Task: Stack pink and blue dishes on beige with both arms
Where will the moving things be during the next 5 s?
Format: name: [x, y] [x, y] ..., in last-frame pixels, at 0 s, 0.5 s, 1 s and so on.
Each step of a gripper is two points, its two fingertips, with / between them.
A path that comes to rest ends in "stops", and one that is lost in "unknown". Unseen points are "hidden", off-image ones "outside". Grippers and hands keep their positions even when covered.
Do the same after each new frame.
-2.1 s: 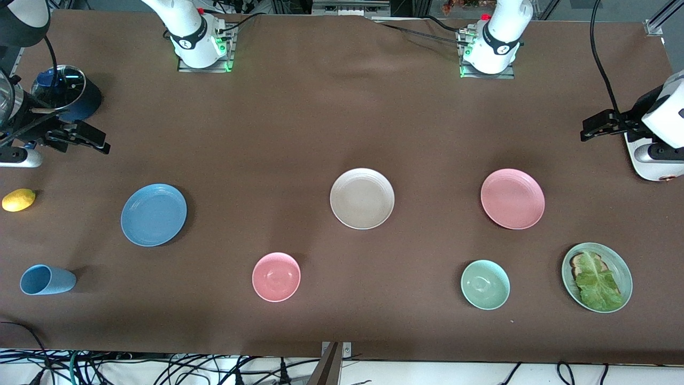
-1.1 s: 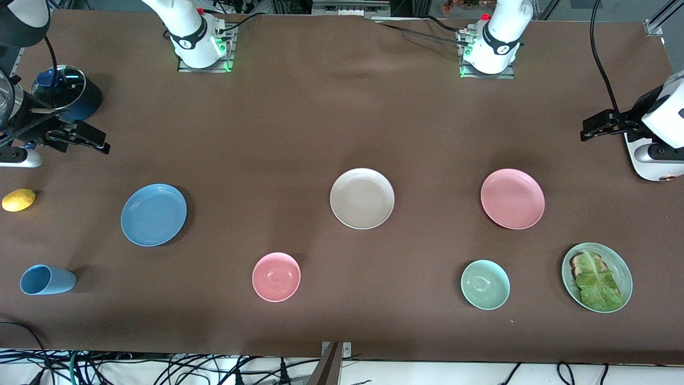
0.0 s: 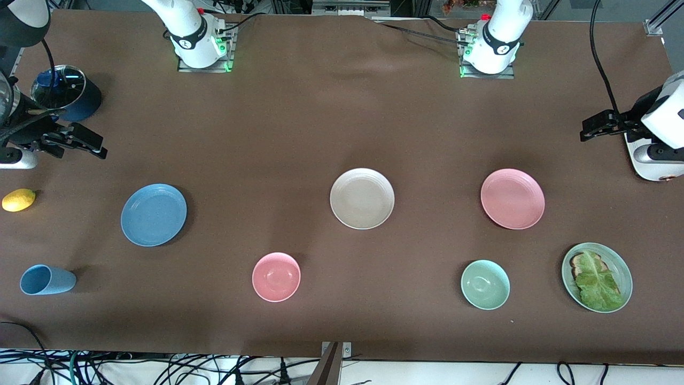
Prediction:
pink plate: [513, 199] [513, 199] [513, 199] [513, 199] [513, 199] [513, 199] [510, 195] [498, 189] [440, 187] [378, 184] [359, 194]
robot's left gripper: [583, 136]/[626, 137] [579, 144]/[620, 144] [555, 176]/[591, 176] [538, 192]/[569, 190] [526, 190]/[554, 190] [530, 189]/[547, 189] [539, 192]/[541, 192] [537, 187]/[539, 188] [472, 178]/[473, 178] [407, 176]/[408, 176] [389, 186]/[392, 186]
robot's right gripper: [63, 154]/[103, 155] [60, 158]/[99, 160] [60, 161]/[100, 162] [71, 179]/[109, 180] [102, 203]/[137, 204] [97, 201]/[132, 199] [102, 210]/[134, 209] [109, 214]/[138, 212] [107, 214]/[135, 211] [116, 214]/[139, 213] [126, 215]/[131, 215]

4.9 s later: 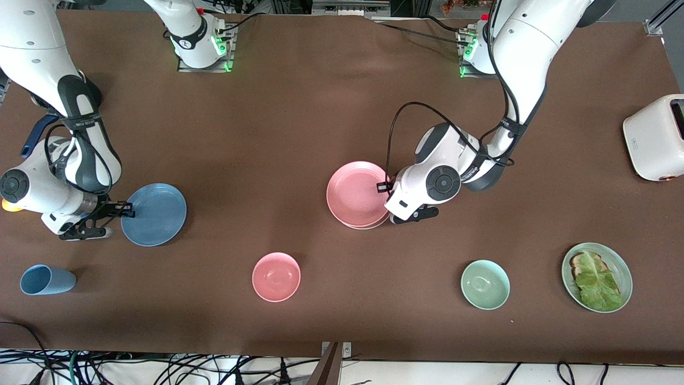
blue plate: [154, 215] [161, 216] [168, 217] [166, 220] [176, 222] [208, 221] [256, 212] [306, 203] [354, 193] [359, 191] [363, 188]
robot's left gripper: [389, 184]/[391, 184] [391, 198]/[409, 194] [436, 205]/[465, 196] [495, 203]/[527, 196] [559, 175]/[596, 171] [583, 147]/[624, 146] [578, 140]/[620, 144] stops
robot's right gripper: [125, 215]/[132, 214] [131, 217]/[135, 216] [139, 218]/[142, 217] [134, 221]/[136, 220] [138, 224]/[139, 224] [169, 220]/[171, 219] [235, 203]/[237, 203] [300, 181]/[302, 182] [325, 175]/[326, 176] [336, 169]/[338, 170] [339, 169]/[340, 170]

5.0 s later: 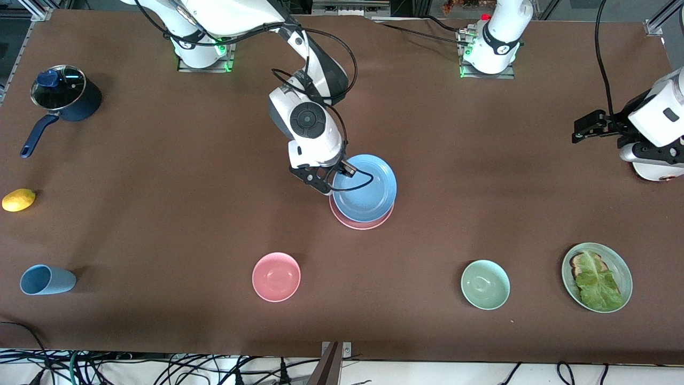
robot's right gripper: [339, 169]/[340, 170] [339, 174]/[340, 175] [336, 174]/[346, 179] [330, 174]/[347, 184] [295, 175]/[320, 193] [217, 187]/[249, 200] [142, 179]/[181, 183] [118, 157]/[158, 158] [105, 139]/[145, 137] stops

